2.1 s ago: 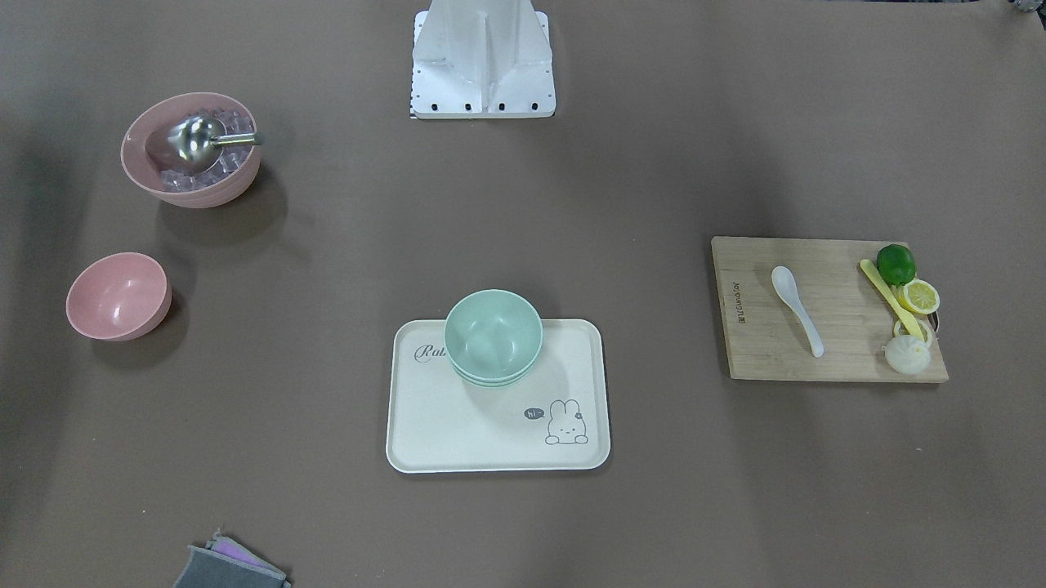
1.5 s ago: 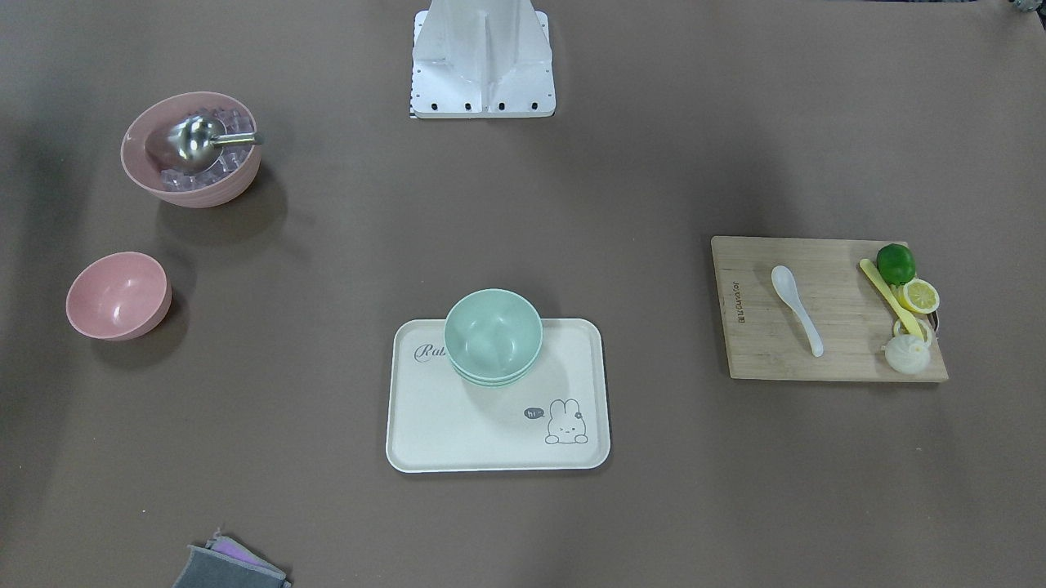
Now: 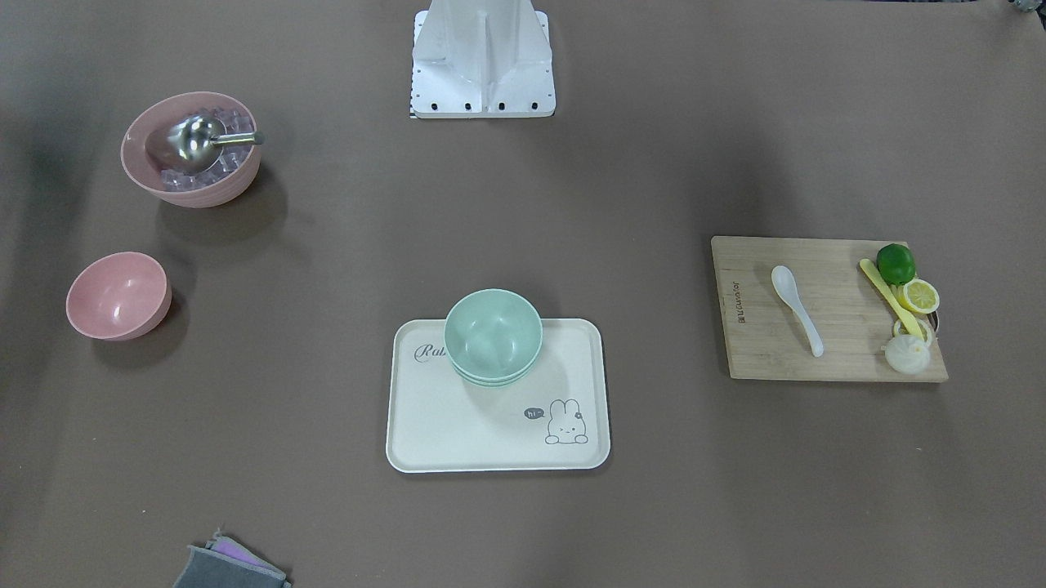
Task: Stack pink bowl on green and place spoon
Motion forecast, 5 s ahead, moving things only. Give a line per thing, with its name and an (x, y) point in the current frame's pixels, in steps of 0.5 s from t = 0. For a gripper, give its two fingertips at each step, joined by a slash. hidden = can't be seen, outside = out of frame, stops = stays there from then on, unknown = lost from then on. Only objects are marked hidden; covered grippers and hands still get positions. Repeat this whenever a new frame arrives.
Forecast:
small pink bowl: (118, 296) (118, 296) (118, 296) (118, 296) (134, 298) (150, 300) (227, 302) (364, 305) (436, 313) (485, 320) (490, 320)
robot's left gripper: outside outside outside outside outside outside/(1028, 245) (1004, 261)/(955, 272) (924, 276)/(875, 290) (882, 285)/(833, 300) (869, 299)/(822, 314) (860, 304)/(816, 319)
robot's right gripper: outside outside (53, 269)/outside (101, 295)/(43, 304) (106, 306)/(70, 311) (100, 309)/(97, 309) (173, 315)/(169, 315) (322, 306)/(319, 306) (415, 304)/(411, 304) (449, 318)/(447, 318) (455, 317)/(452, 317)

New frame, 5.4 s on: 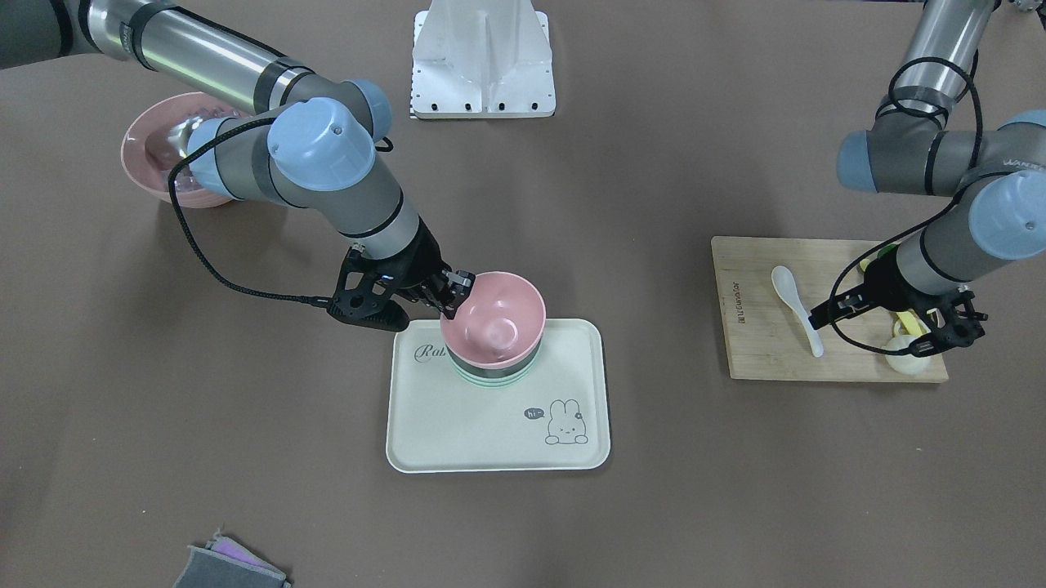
white soup spoon: (796, 305) (796, 305) (796, 305) (796, 305) (796, 305) (726, 311) (645, 317) (565, 322) (535, 331) (515, 341) (513, 341)
robot's left gripper: (853, 309)/(814, 322) (832, 310)/(799, 322) (817, 312)/(796, 320) (809, 314)/(795, 320) (809, 315)/(795, 320) (801, 316)/(792, 319) (720, 327)/(711, 331) (590, 341)/(581, 346) (551, 341)/(535, 349) (590, 318)/(537, 342) (767, 294)/(717, 308)
robot's right gripper: (456, 318)/(453, 317) (455, 318)/(452, 317) (465, 318)/(437, 314) (475, 314)/(417, 306) (471, 308)/(413, 301) (464, 300)/(406, 294) (379, 296)/(324, 288) (229, 302)/(174, 299) (194, 302)/(139, 301) (189, 305)/(134, 302) (80, 318)/(21, 319)

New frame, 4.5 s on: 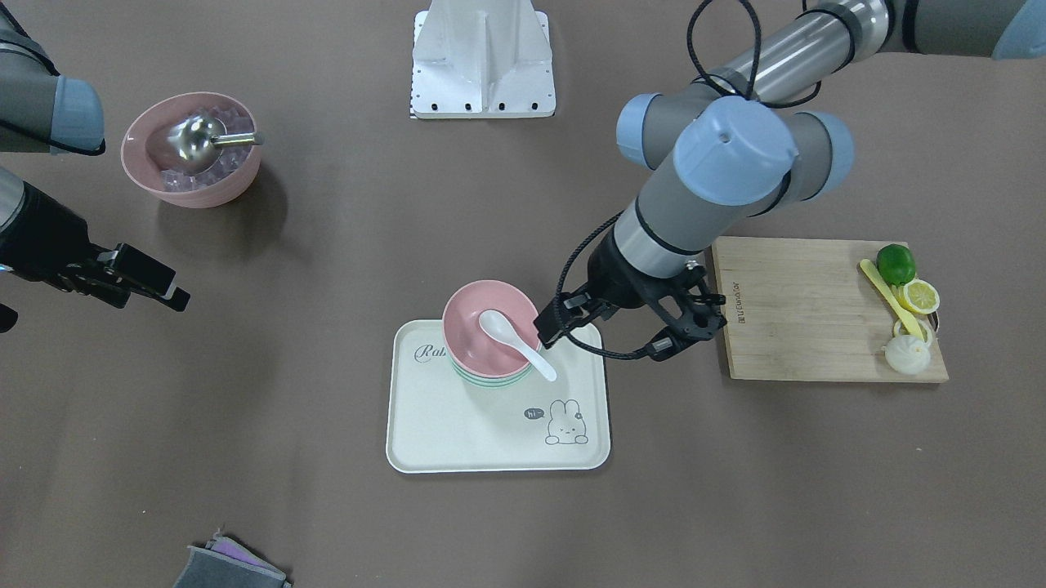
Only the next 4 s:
robot's left gripper: (599, 316)/(545, 341) (787, 292)/(736, 304) (997, 262)/(933, 258) outside/(1035, 238) outside stops
robot's right gripper: (186, 305)/(131, 303) (63, 320)/(4, 322) outside outside outside outside stops

